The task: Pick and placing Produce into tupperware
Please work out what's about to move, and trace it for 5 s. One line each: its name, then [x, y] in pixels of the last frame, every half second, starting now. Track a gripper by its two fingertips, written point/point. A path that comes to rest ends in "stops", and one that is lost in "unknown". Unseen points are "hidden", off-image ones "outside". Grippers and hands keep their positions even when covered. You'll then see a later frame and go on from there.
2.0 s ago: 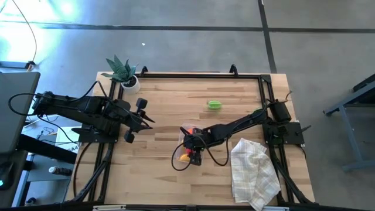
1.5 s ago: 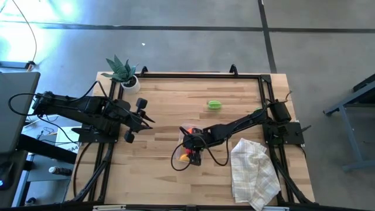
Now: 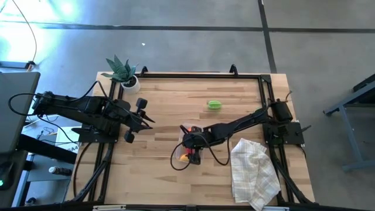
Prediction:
robot's right gripper: [186, 156]/[187, 143] [188, 130]/[194, 116] [209, 104]/[219, 93] [214, 104]/[220, 93] [222, 101]/[226, 90] [217, 105]/[218, 93] [217, 108]/[218, 97] [216, 109]/[216, 99] stops

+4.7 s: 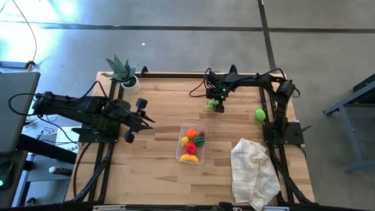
light green ridged toy starfruit: [214, 104] [213, 104] [213, 104] [213, 103] [213, 103] [213, 102] [213, 102] [213, 100] [213, 97] [210, 100] [201, 115]
robot's right gripper: [214, 111]/[215, 101] [214, 110]/[214, 101] [214, 110]/[215, 101] [214, 109]/[215, 102] [214, 109]/[215, 102] [214, 108]/[215, 102] [214, 108]/[215, 101] [214, 106]/[215, 100] [213, 102]/[215, 95] [209, 107]/[210, 99] [200, 118]/[200, 110]

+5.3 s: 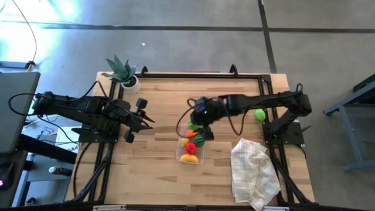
light green ridged toy starfruit: [194, 125] [188, 132] [189, 133] [189, 134] stops
robot's right gripper: [194, 131]/[192, 122] [187, 138]/[187, 130] [189, 139]/[190, 131] [189, 139]/[189, 131] [189, 139]/[189, 131] [190, 139]/[191, 131] [190, 140]/[190, 132] [190, 141]/[190, 132] [190, 141]/[190, 132] stops

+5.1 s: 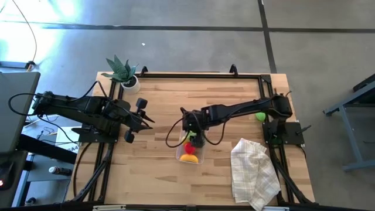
robot's right gripper: [190, 139]/[191, 129] [202, 124]/[206, 113] [219, 116]/[222, 105] [221, 108]/[226, 97] [221, 103]/[231, 97] [232, 103]/[242, 97] [242, 108]/[253, 105] [249, 115]/[259, 114] [252, 112]/[263, 112] stops

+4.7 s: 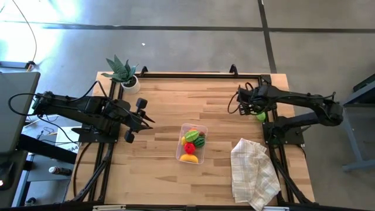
robot's right gripper: [250, 111]/[261, 110] [250, 114]/[260, 113] [252, 113]/[263, 112] [253, 112]/[264, 113] [254, 112]/[264, 114] [251, 113]/[262, 116] [260, 108]/[271, 106] [259, 111]/[269, 109] [257, 113]/[267, 109] [257, 117]/[266, 112] [256, 119]/[265, 115]

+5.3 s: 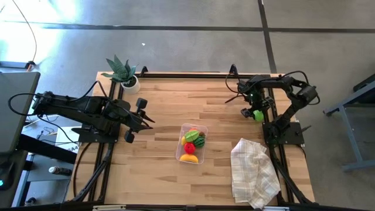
bright green toy lime: [258, 115] [258, 115] [258, 115] [258, 115] [258, 115] [258, 115] [258, 115] [258, 115] [254, 107] [241, 98] [222, 97]
robot's right gripper: [255, 120]/[264, 115] [253, 119]/[262, 115] [253, 119]/[263, 114] [254, 119]/[264, 114] [255, 118]/[263, 114] [255, 118]/[262, 115] [255, 118]/[262, 115] [255, 116]/[262, 114] [250, 108]/[257, 107] [236, 94]/[243, 92] [216, 98]/[221, 95]

